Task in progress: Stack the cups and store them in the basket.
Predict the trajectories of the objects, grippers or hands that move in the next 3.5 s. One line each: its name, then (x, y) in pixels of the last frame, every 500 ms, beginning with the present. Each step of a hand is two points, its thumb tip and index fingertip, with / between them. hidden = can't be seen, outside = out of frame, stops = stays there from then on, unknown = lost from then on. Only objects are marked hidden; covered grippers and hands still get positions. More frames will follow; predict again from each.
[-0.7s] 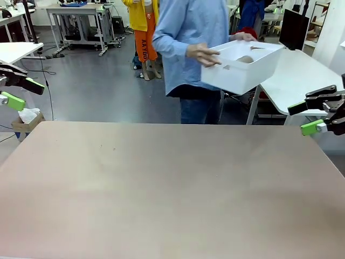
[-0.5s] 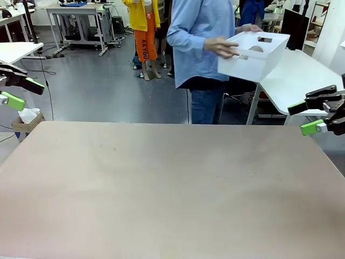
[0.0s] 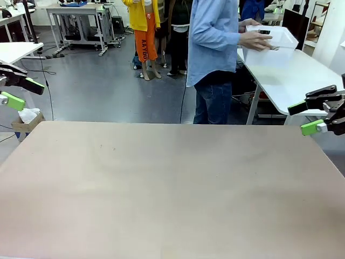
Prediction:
white plastic basket: (268, 45) (281, 52) (295, 59) (298, 62) (298, 64) stops
hand on the left: (272, 37)/(271, 46) (289, 44)/(287, 53) (306, 51)/(303, 60) (293, 59)/(290, 67) (272, 67)/(268, 74) (240, 80)/(237, 86) (209, 92)/(206, 97) (204, 93)/(202, 98)
hand on the right: (253, 25)/(263, 25) (263, 33)/(272, 33) (273, 40)/(282, 40) (267, 47)/(273, 47) (257, 54)/(261, 54) (243, 68)/(244, 70) (230, 83)/(229, 88) (229, 84)/(227, 88)

